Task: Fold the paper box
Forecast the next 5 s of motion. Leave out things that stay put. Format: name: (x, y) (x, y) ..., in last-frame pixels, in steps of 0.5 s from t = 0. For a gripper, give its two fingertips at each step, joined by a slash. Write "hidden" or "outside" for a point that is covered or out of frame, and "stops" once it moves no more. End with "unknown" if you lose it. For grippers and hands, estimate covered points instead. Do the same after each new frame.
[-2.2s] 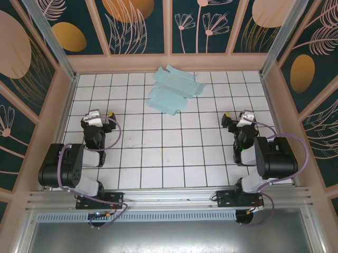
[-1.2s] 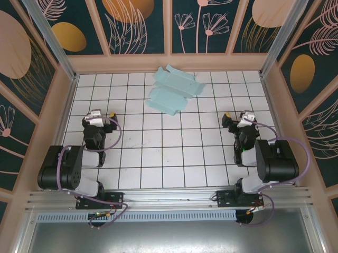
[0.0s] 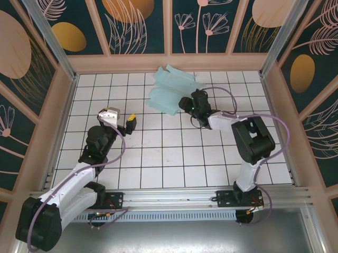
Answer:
light blue paper box: (173, 90) (172, 90) (169, 95) (163, 107) (162, 108) (162, 110) (165, 117) (170, 125) (172, 128) (170, 128) (169, 128)
robot's left gripper: (113, 109)/(132, 114) (112, 109)/(132, 114) (113, 110)/(132, 115) (114, 110)/(133, 115) (116, 112)/(135, 116) (115, 111)/(134, 114) (119, 112)/(135, 111) (141, 122)/(155, 120) (154, 128)/(168, 123) (152, 128)/(167, 123) (155, 123)/(169, 119)
robot's right gripper: (182, 102)/(189, 105) (175, 106)/(178, 108) (175, 110)/(176, 110) (165, 126)/(168, 127) (176, 100)/(186, 105) (170, 102)/(181, 105) (177, 121)/(188, 125) (187, 115)/(198, 119) (185, 102)/(196, 103) (184, 111)/(194, 114) (188, 117)/(198, 120)

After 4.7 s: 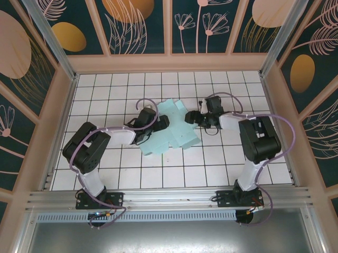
light blue paper box: (169, 128) (169, 128) (168, 129) (168, 129) (168, 129) (170, 127) (172, 122) (172, 123) (172, 125) (175, 127) (176, 126)
robot's left gripper: (150, 125)/(165, 120) (161, 122)/(170, 119) (161, 130)/(162, 130) (161, 130)/(161, 130) (161, 130)/(161, 130) (160, 130)/(163, 129) (154, 126)/(164, 122) (152, 123)/(164, 119) (156, 99)/(169, 97) (157, 102)/(168, 106) (162, 109)/(170, 113)
robot's right gripper: (186, 119)/(196, 122) (187, 116)/(198, 119) (185, 116)/(195, 119) (183, 117)/(193, 119) (187, 116)/(190, 117) (190, 118)/(190, 118) (194, 116)/(194, 116) (194, 116)/(195, 116) (196, 114)/(197, 114) (199, 114)/(199, 114) (199, 113)/(200, 113)

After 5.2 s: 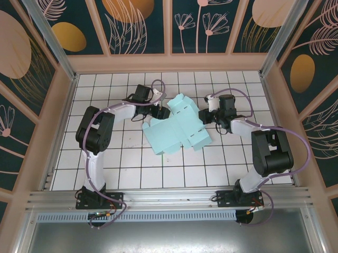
robot's left gripper: (162, 111)/(169, 114) (163, 112)/(170, 114) (166, 112)/(173, 114) (168, 113)/(175, 116) (170, 120)/(176, 123) (171, 122)/(176, 124) (171, 122)/(171, 123) (171, 123)/(172, 123) (169, 125)/(171, 126) (166, 111)/(174, 112) (177, 92)/(188, 92)

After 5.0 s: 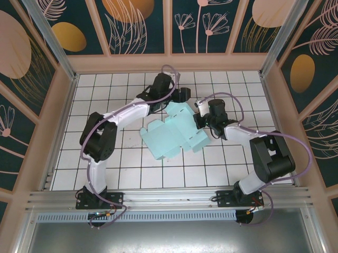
robot's left gripper: (177, 92)/(188, 92) (180, 101)/(189, 102) (183, 104)/(189, 104) (184, 108)/(188, 107) (184, 113)/(187, 112) (184, 114)/(186, 113) (183, 114)/(186, 113) (183, 114)/(186, 113) (183, 114)/(187, 113) (169, 109)/(184, 104) (134, 100)/(151, 93)
robot's right gripper: (195, 115)/(195, 115) (195, 114)/(195, 114) (194, 114)/(194, 114) (194, 116)/(194, 116) (192, 120)/(194, 119) (191, 117)/(200, 112) (193, 125)/(199, 121) (195, 125)/(198, 123) (196, 124)/(196, 124) (197, 122)/(198, 122) (196, 117)/(196, 117)

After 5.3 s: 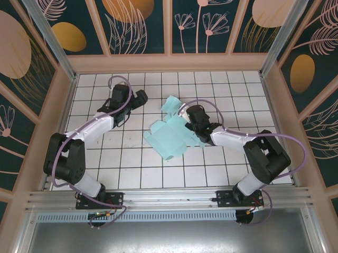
light blue paper box: (176, 130) (174, 130) (172, 133) (171, 134) (172, 135) (172, 135) (172, 135) (171, 135) stops
robot's left gripper: (127, 103)/(143, 95) (125, 103)/(140, 96) (132, 110)/(144, 104) (146, 112)/(153, 110) (149, 116)/(156, 114) (151, 117)/(158, 117) (152, 119)/(158, 120) (156, 118)/(162, 120) (158, 119)/(162, 122) (157, 119)/(162, 122) (155, 121)/(160, 124)
robot's right gripper: (194, 114)/(194, 114) (184, 111)/(184, 110) (179, 117)/(179, 116) (179, 116)/(179, 116) (180, 117)/(180, 117) (180, 117)/(180, 117) (180, 117)/(180, 116) (180, 117)/(180, 116) (178, 116)/(178, 116) stops

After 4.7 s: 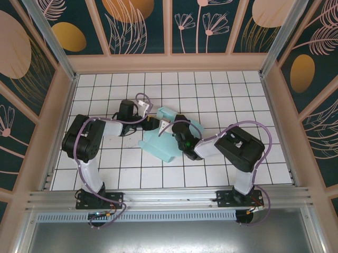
light blue paper box: (170, 135) (168, 134) (166, 136) (166, 138) (170, 136) (177, 135) (183, 135) (183, 136) stops
robot's left gripper: (156, 120)/(161, 122) (155, 123)/(160, 125) (153, 123)/(158, 125) (151, 118)/(157, 122) (153, 120)/(157, 127) (152, 119)/(155, 125) (156, 120)/(159, 125) (161, 121)/(163, 126) (164, 120)/(166, 125) (166, 124)/(167, 128) (168, 125)/(168, 129)
robot's right gripper: (179, 115)/(179, 115) (177, 115)/(177, 115) (176, 116)/(176, 115) (175, 117)/(175, 117) (178, 115)/(178, 115) (181, 114)/(181, 114) (187, 115)/(187, 115) (187, 118)/(187, 118) (188, 119)/(188, 119) stops

